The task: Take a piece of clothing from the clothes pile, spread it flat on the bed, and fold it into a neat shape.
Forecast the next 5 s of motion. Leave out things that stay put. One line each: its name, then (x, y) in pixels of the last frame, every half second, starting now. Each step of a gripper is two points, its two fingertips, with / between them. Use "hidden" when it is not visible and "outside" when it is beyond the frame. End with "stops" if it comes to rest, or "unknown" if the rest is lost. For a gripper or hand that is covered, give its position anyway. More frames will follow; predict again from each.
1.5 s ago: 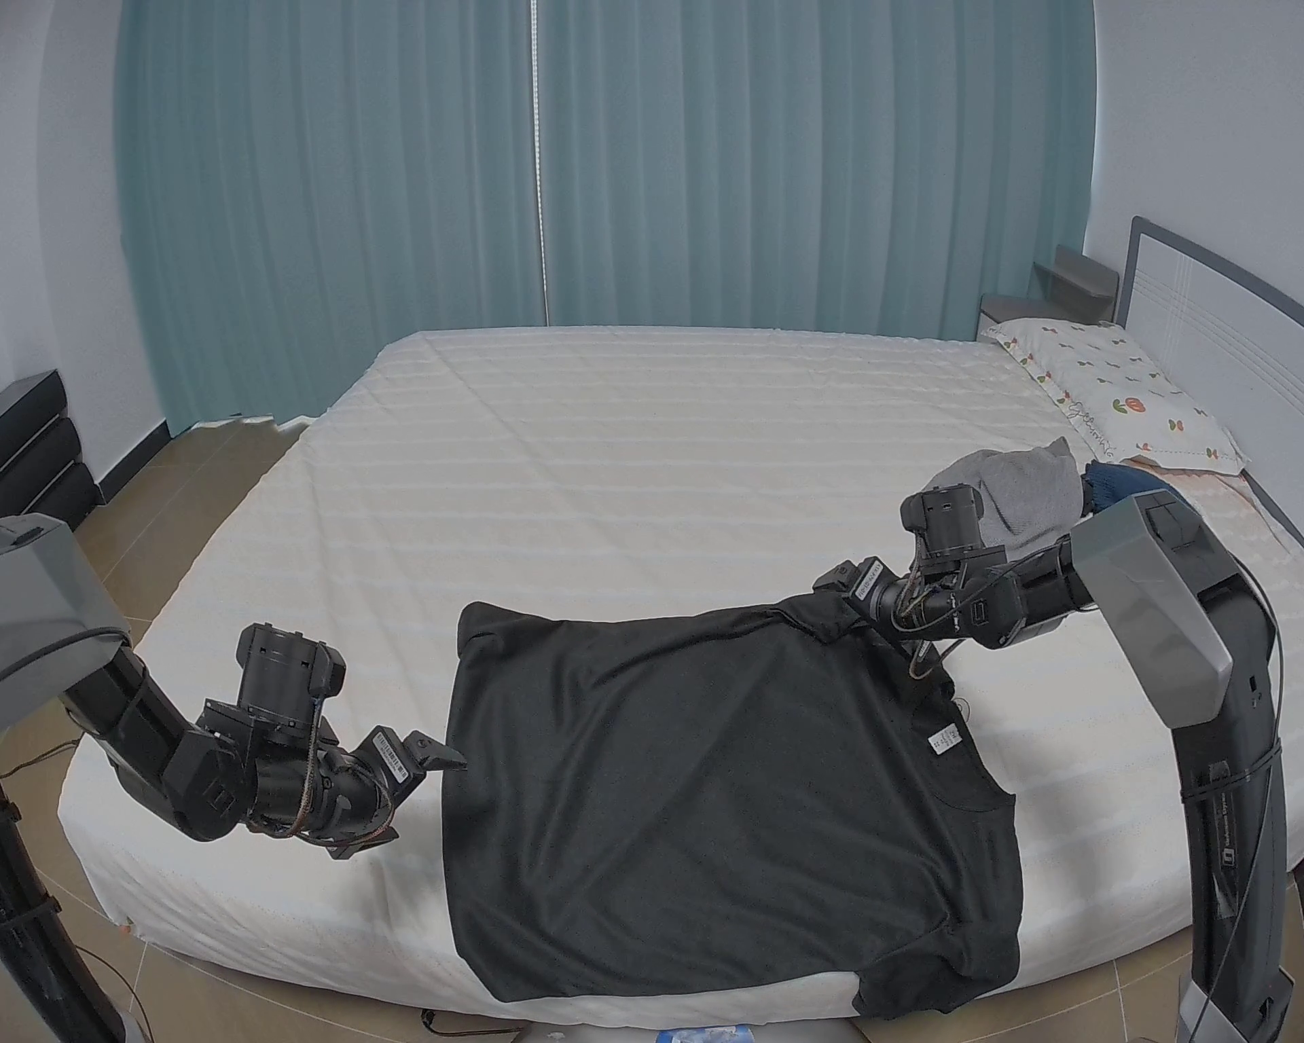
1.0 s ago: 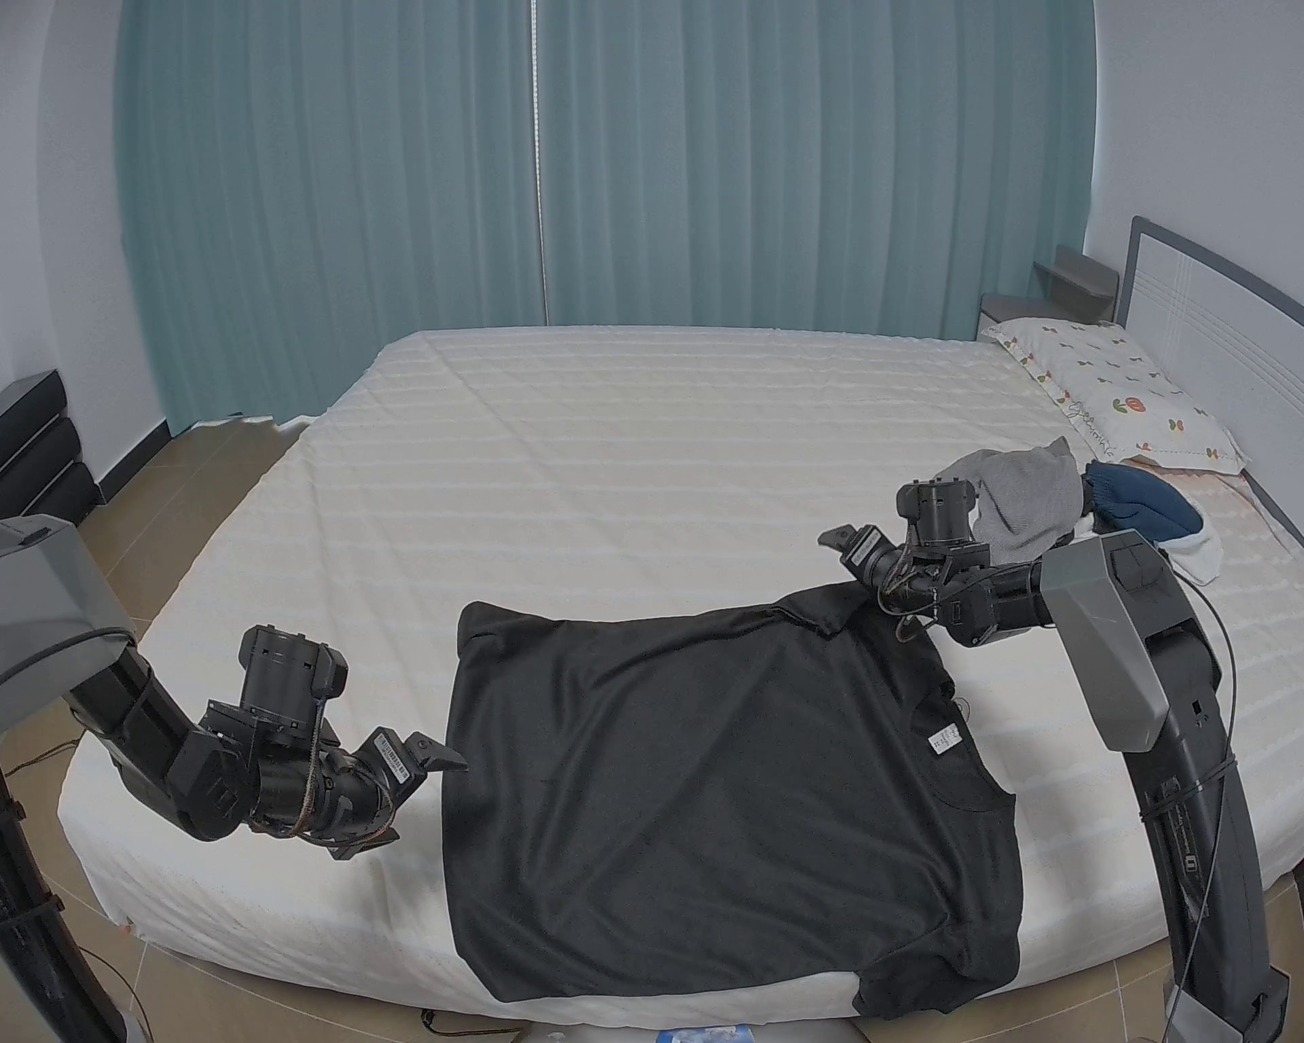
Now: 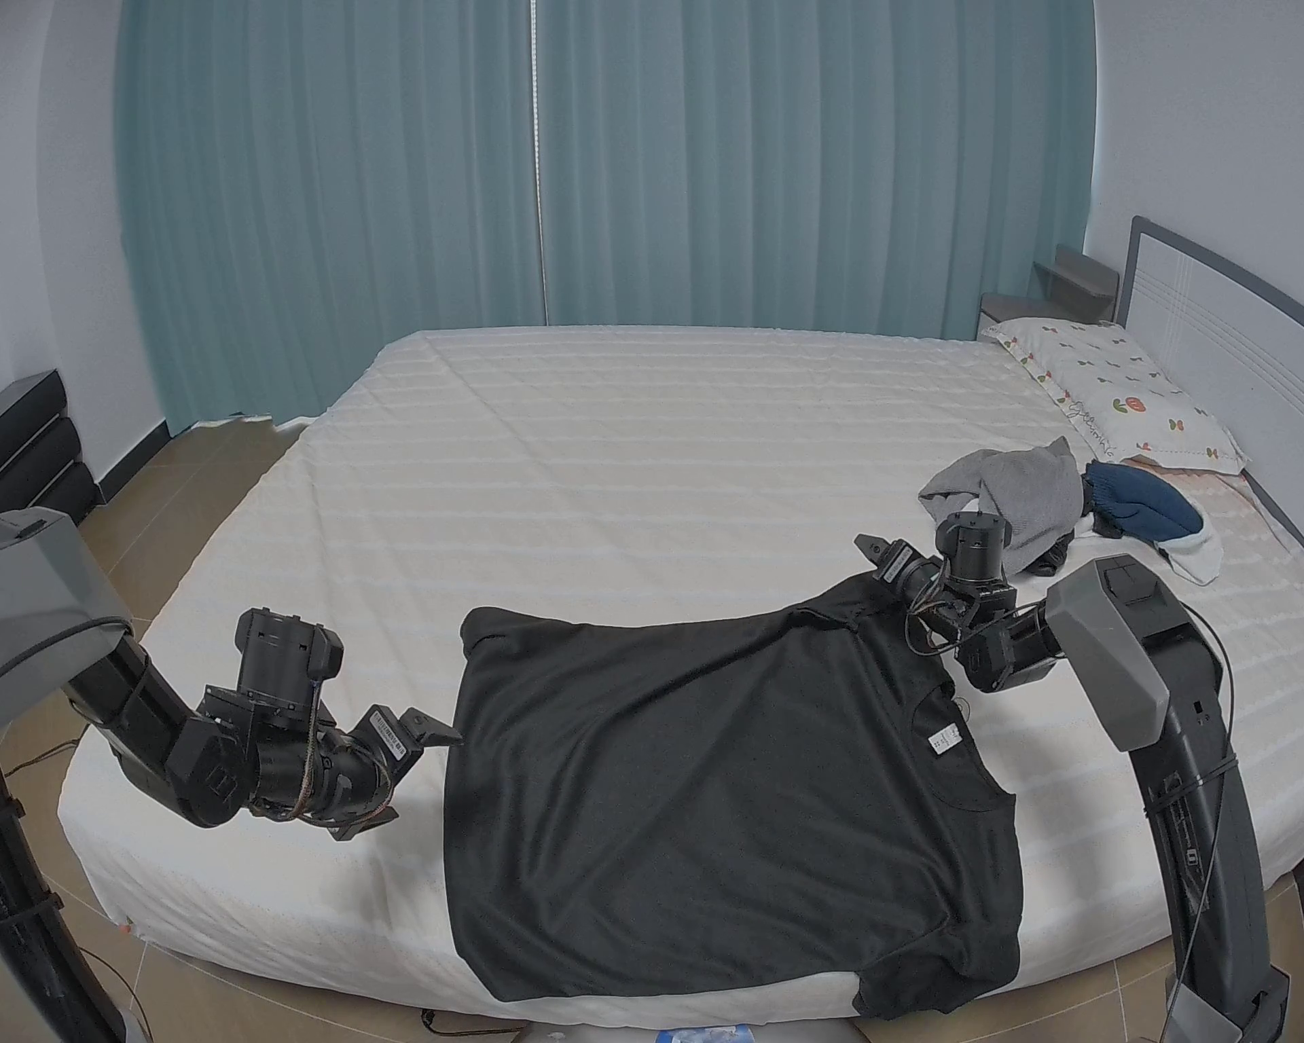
black T-shirt: (723, 803) (723, 803) (723, 803) (723, 802) (723, 799) (725, 788) (727, 774) stops
robot's left gripper: (395, 805)/(457, 734) (399, 698)/(452, 623) (431, 645)/(479, 577) (453, 650)/(503, 591) (481, 614)/(484, 611) (451, 549)/(454, 546) (452, 549)/(455, 546) (449, 561)/(453, 558) (441, 569)/(445, 566) (427, 593)/(464, 558) (393, 627)/(447, 574)
robot's right gripper: (866, 541)/(916, 582) (889, 527)/(939, 570) (898, 558)/(949, 602) (898, 560)/(949, 605) (903, 571)/(953, 615) (907, 590)/(957, 633) (912, 609)/(960, 650) (935, 626)/(937, 628) (951, 571)/(953, 573) (931, 565)/(961, 595) (946, 583)/(991, 631)

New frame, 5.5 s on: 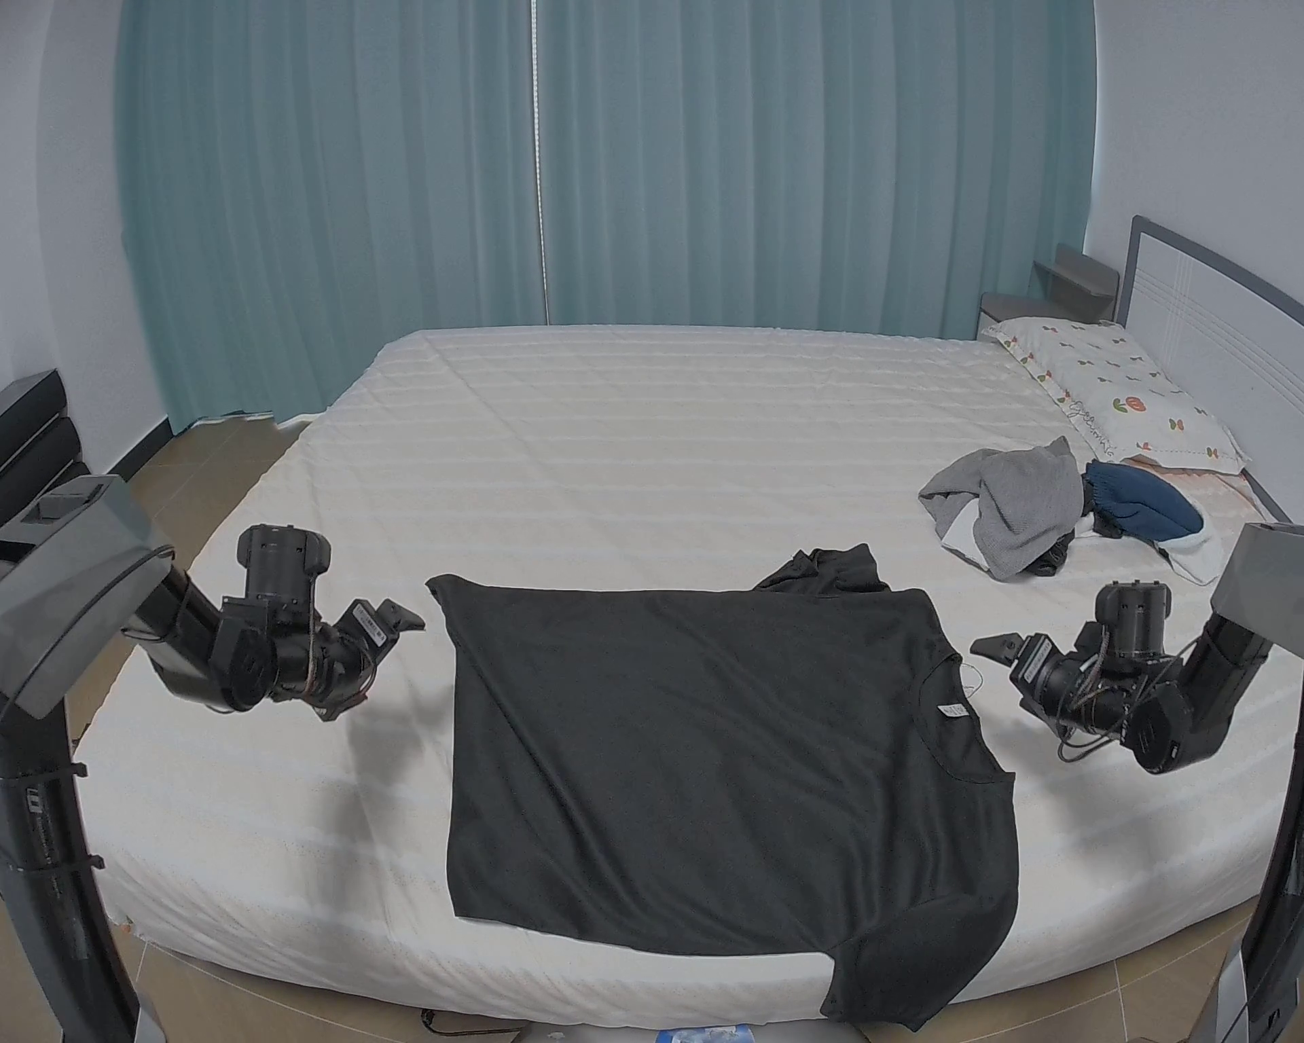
black T-shirt: (731, 770) (731, 753) (730, 731) (729, 717) (731, 716) (739, 712) (754, 709) stops
robot's left gripper: (364, 708)/(419, 641) (389, 831)/(448, 765) (390, 853)/(450, 788) (388, 850)/(447, 785) (389, 853)/(448, 788) (389, 854)/(450, 790) (390, 856)/(450, 792) (406, 822)/(465, 755) (469, 800)/(540, 740) (479, 784)/(548, 726) (474, 785)/(478, 781)
robot's right gripper: (981, 653)/(1027, 706) (989, 739)/(1036, 784) (976, 778)/(1026, 814) (951, 775)/(1002, 810) (983, 796)/(987, 799) (1025, 783)/(1028, 785) (1056, 777)/(1058, 779) (1075, 764)/(1077, 766) stops

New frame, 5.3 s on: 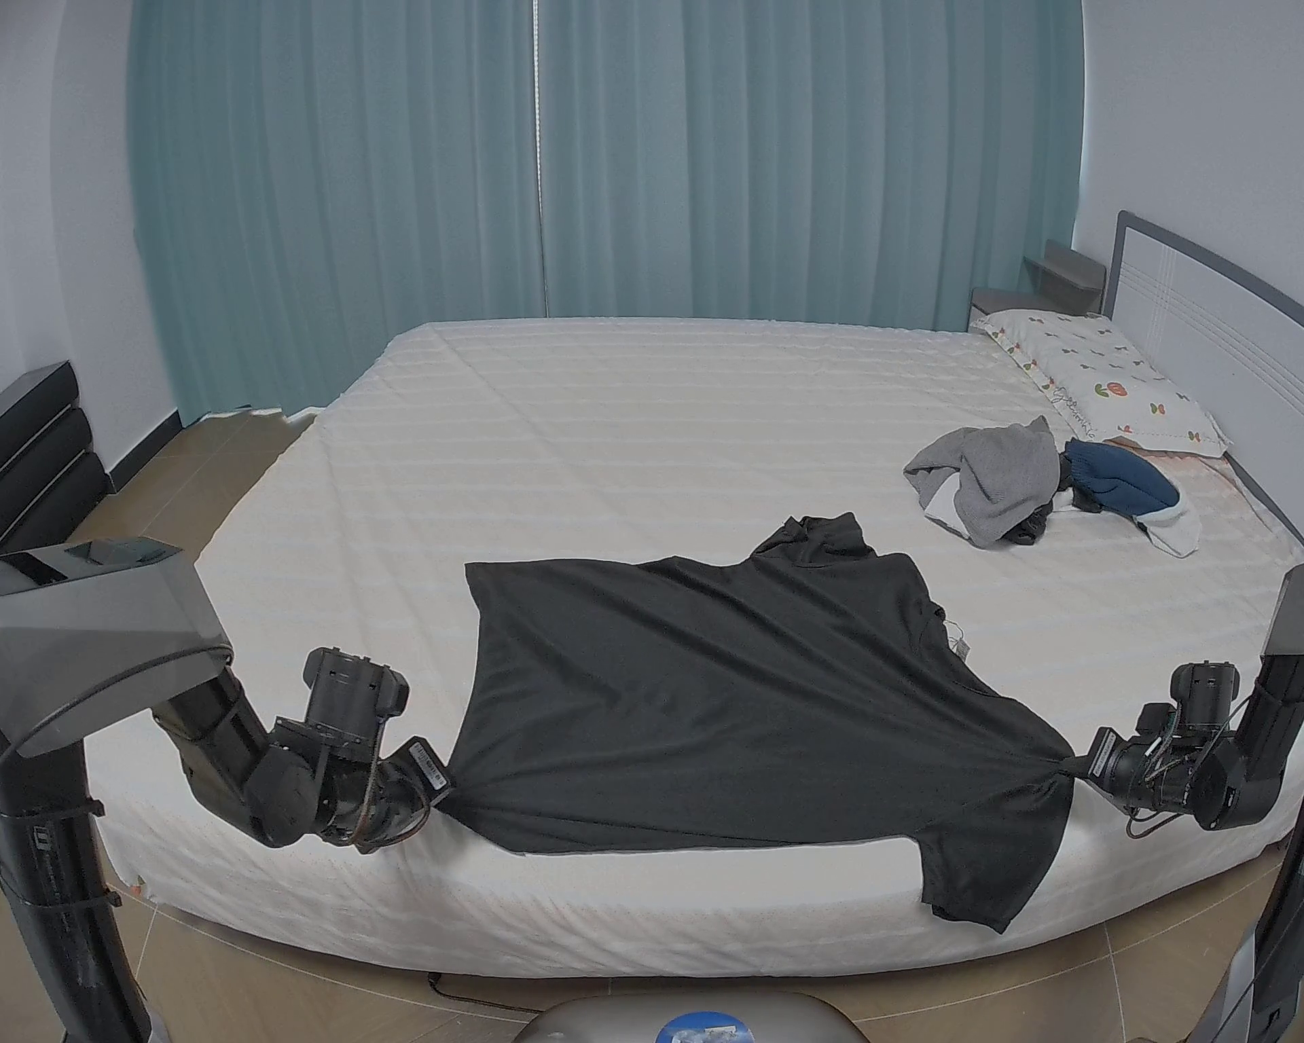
black T-shirt: (754, 709) (742, 718) (730, 726) (723, 733) (717, 737) (717, 737) (715, 788) (715, 811) stops
robot's left gripper: (421, 801)/(425, 797) (361, 821)/(365, 818) (342, 847)/(347, 845) (346, 854)/(351, 851) (320, 864)/(394, 818) (330, 824)/(396, 766) (334, 792)/(399, 731) (365, 700)/(422, 632) (414, 673)/(466, 612) (446, 660)/(461, 643) (427, 613)/(429, 610)
robot's right gripper: (1068, 758)/(1070, 760) (1060, 763)/(1062, 765) (1050, 792)/(1052, 794) (1043, 814)/(1049, 817) (1016, 786)/(1066, 810) (1020, 767)/(1068, 795) stops

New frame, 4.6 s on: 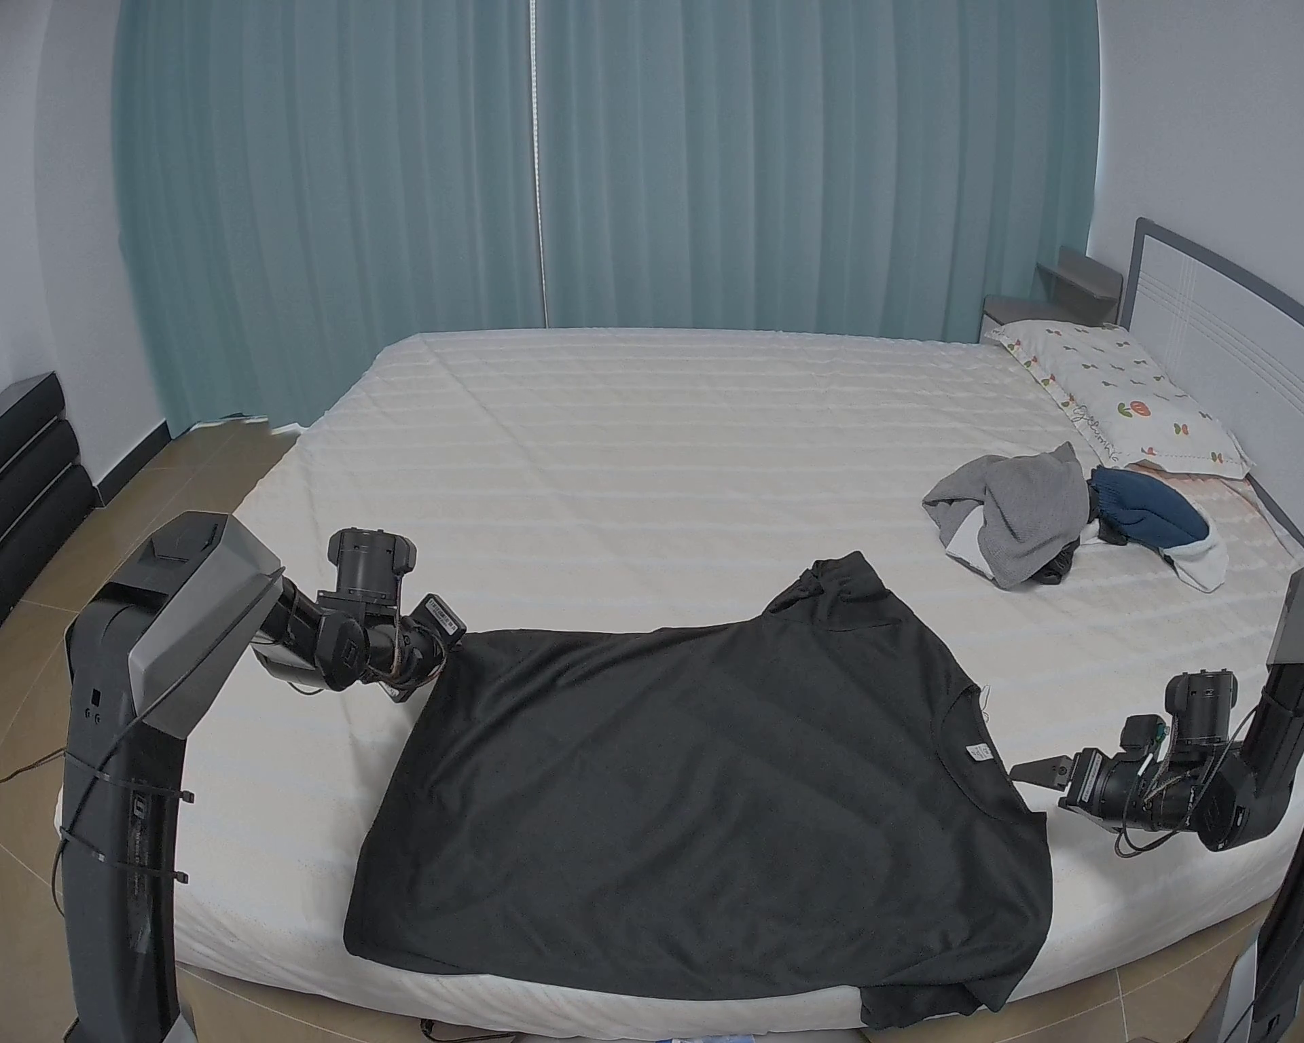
black T-shirt: (715, 811) (715, 799) (715, 799) (715, 799) (716, 777) (716, 731) (715, 709) stops
robot's left gripper: (451, 647)/(455, 643) (421, 612)/(424, 609) (400, 634)/(438, 589) (377, 682)/(429, 618) (362, 775)/(414, 705) (355, 826)/(408, 758) (361, 827)/(417, 764) (399, 811)/(418, 793) (386, 841)/(390, 839) (371, 847)/(378, 842) (334, 843)/(399, 795)

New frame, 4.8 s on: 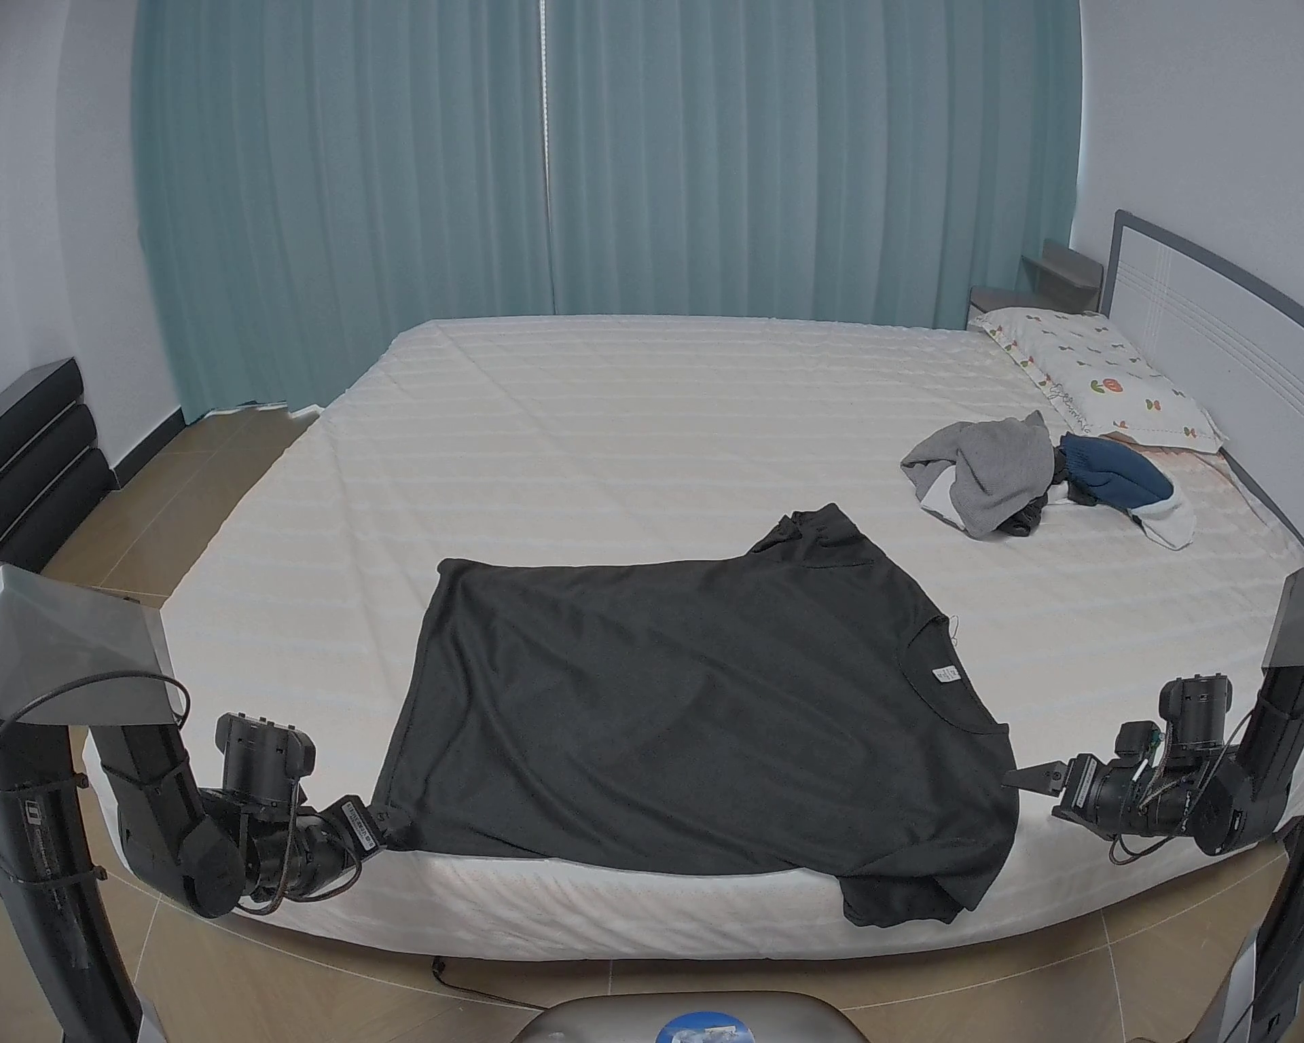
robot's left gripper: (339, 859)/(404, 817) (349, 785)/(404, 724) (411, 733)/(465, 674) (420, 744)/(462, 703) (387, 742)/(390, 739) (379, 742)/(395, 728) (383, 759)/(427, 718) (382, 749)/(385, 746) (373, 751)/(377, 747) (346, 758)/(404, 705) (348, 756)/(401, 700)
robot's right gripper: (1010, 771)/(1057, 802) (1009, 770)/(1057, 801) (997, 776)/(1046, 806) (995, 779)/(1044, 808) (993, 783)/(1042, 813) (992, 785)/(1041, 814) (992, 785)/(1041, 815) (994, 783)/(1043, 813) (996, 781)/(1044, 811) (988, 777)/(1036, 808) (977, 741)/(1022, 784)

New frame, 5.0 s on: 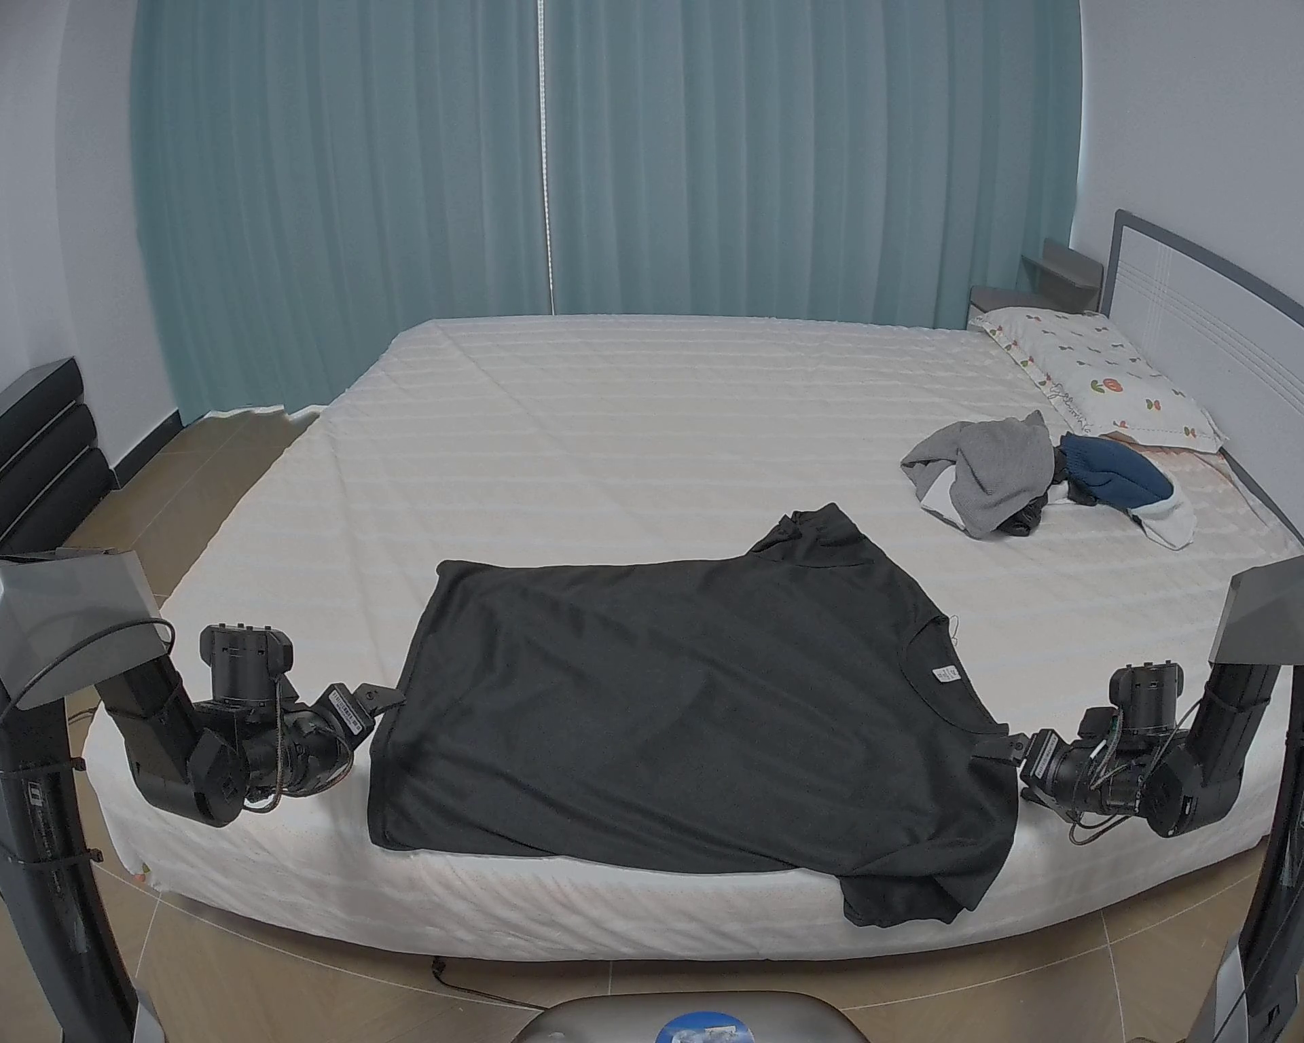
black T-shirt: (707, 715) (707, 714) (707, 707) (707, 695) stops
robot's left gripper: (348, 756)/(401, 700) (346, 756)/(398, 699) (348, 758)/(400, 702) (352, 759)/(405, 703) (384, 762)/(440, 709) (423, 732)/(426, 729) (402, 689)/(405, 686) (386, 660)/(389, 656) (392, 677)/(395, 674) (370, 739)/(422, 681) (387, 811)/(443, 749)
robot's right gripper: (977, 741)/(1022, 784) (989, 731)/(992, 733) (982, 656)/(985, 658) (971, 633)/(974, 636) (948, 626)/(991, 667) (965, 662)/(1008, 706) (973, 684)/(1016, 729) (971, 687)/(1014, 732) (969, 688)/(1013, 733) (972, 694)/(1015, 740) (980, 723)/(1023, 770)

